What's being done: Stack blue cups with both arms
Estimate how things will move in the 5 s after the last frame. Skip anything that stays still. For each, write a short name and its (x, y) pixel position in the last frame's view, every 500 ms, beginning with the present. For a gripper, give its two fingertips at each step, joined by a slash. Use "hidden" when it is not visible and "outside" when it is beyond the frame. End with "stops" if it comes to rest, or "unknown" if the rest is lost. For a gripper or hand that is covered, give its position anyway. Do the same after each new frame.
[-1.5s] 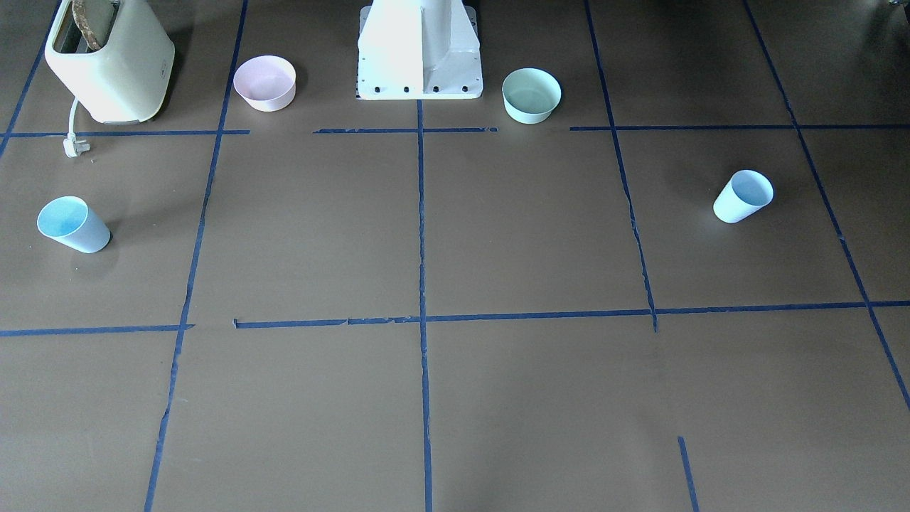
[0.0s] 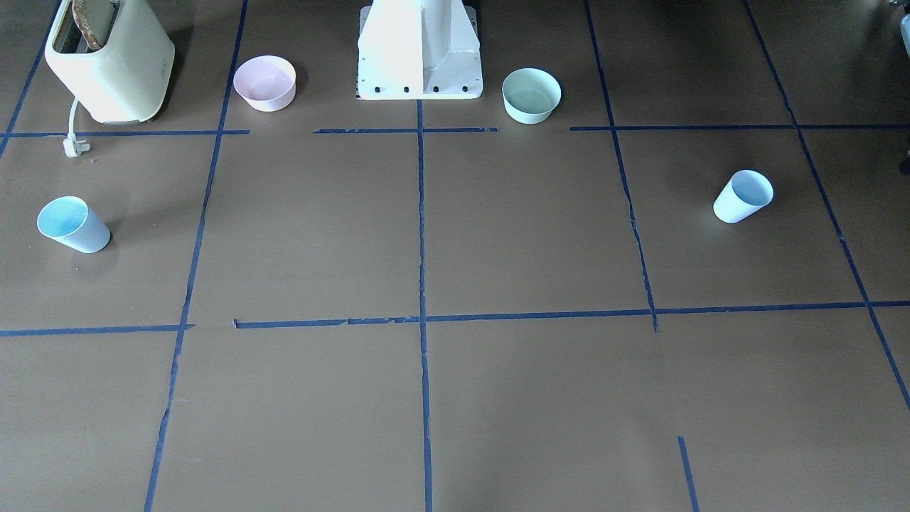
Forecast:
pale blue cup: (742, 196) (742, 196) (742, 196) (742, 196) (702, 204) (658, 212) (571, 219) (458, 224) (424, 227) stops
robot's left gripper: outside/(900, 173) (843, 196)/(798, 192) (797, 196)/(755, 193) (779, 198)/(750, 196) (758, 196)/(756, 196) (723, 206)/(721, 206) (591, 219)/(589, 219) (464, 226)/(462, 226) (441, 228)/(438, 227) (461, 223)/(415, 217) (547, 215)/(494, 205)

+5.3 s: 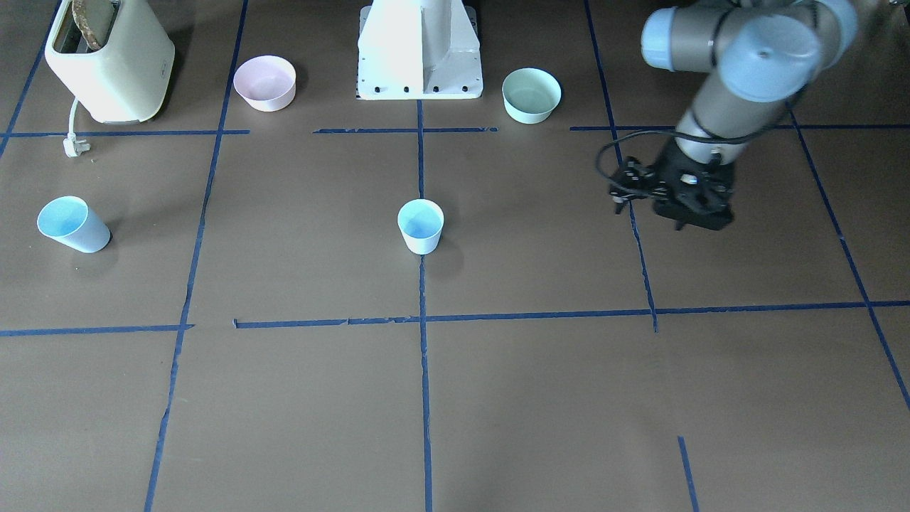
blue cup: (74, 225) (74, 225) (74, 225) (74, 225) (74, 225) (74, 225) (101, 223) (129, 220) (189, 214) (286, 204) (383, 194)
robot's left gripper: (672, 226)/(617, 211) (904, 194)/(846, 178) outside/(901, 129) stops
robot's right gripper: outside outside outside (6, 210)/outside (47, 221)/outside (64, 222)/(15, 230) (53, 228)/(48, 229) (72, 223)/(70, 224) (193, 217)/(191, 217) (332, 190)/(330, 190) (388, 180)/(386, 180)

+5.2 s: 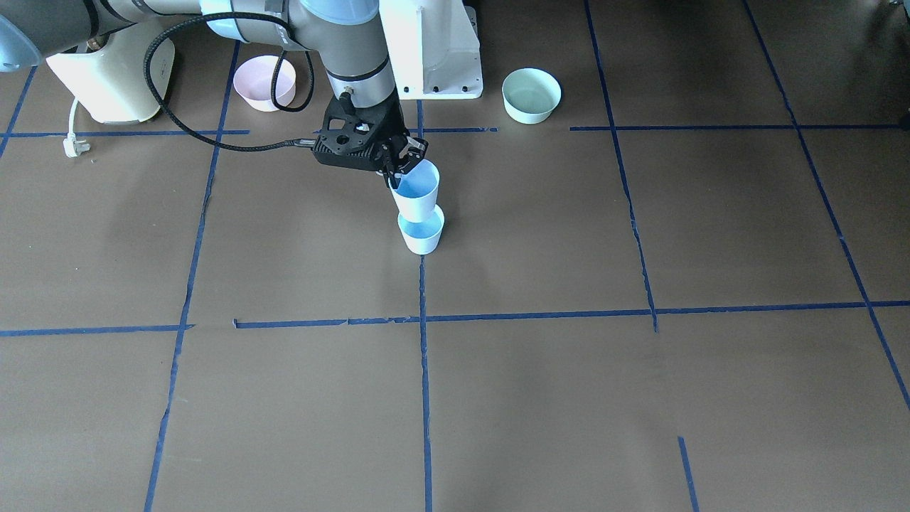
blue cup: (415, 191) (419, 209) (421, 222) stops
robot's right gripper: (394, 183)/(392, 183) (399, 190)/(397, 190) (407, 193)/(385, 190) (408, 198)/(354, 193) (252, 251)/(190, 256) (27, 248)/outside outside outside outside stops

